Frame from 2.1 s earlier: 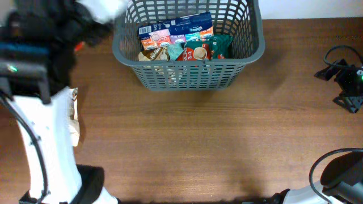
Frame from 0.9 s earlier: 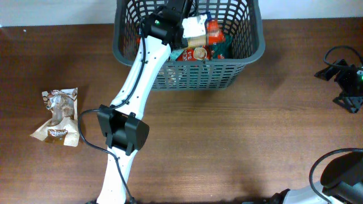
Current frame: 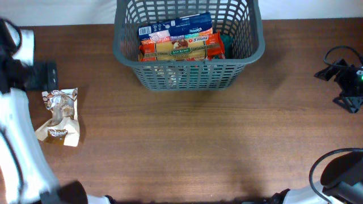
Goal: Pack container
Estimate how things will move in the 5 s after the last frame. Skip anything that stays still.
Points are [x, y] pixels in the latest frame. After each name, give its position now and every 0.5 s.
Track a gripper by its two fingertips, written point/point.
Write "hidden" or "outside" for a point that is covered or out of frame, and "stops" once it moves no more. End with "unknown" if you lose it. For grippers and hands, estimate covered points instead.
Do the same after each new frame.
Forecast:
beige and brown snack pouch: [59, 117] [59, 117] [62, 109] [65, 73] [104, 18] [182, 29] [182, 52] stops
robot's left gripper: [11, 81]/[52, 79] [45, 117]/[70, 108] [68, 116]/[70, 116] [57, 63]/[57, 63] outside [182, 19]/[182, 19] [177, 45]/[177, 45] [176, 41]/[177, 50] outside/[156, 23] [2, 41]/[51, 37] [55, 81]/[84, 74]

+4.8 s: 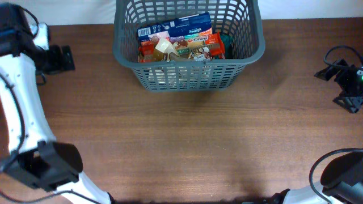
robot's left gripper: [43, 73]/[75, 66] [61, 86]/[88, 78] [61, 86]/[89, 78] [61, 86]/[89, 78] [61, 86]/[89, 78] [61, 86]/[89, 78] [61, 86]/[88, 78] [67, 55]/[106, 57] [50, 63]/[98, 67] [87, 111]/[122, 113] [94, 123]/[127, 125]
robot's right gripper: [316, 75]/[333, 98] [314, 75]/[331, 97] [295, 54]/[329, 65] [311, 116]/[346, 131] [279, 130]/[307, 140] [275, 133]/[303, 142] stops

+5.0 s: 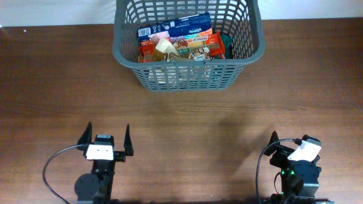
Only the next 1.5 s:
robot's left gripper: [94, 123]/[127, 125] [99, 129]/[129, 131] stops

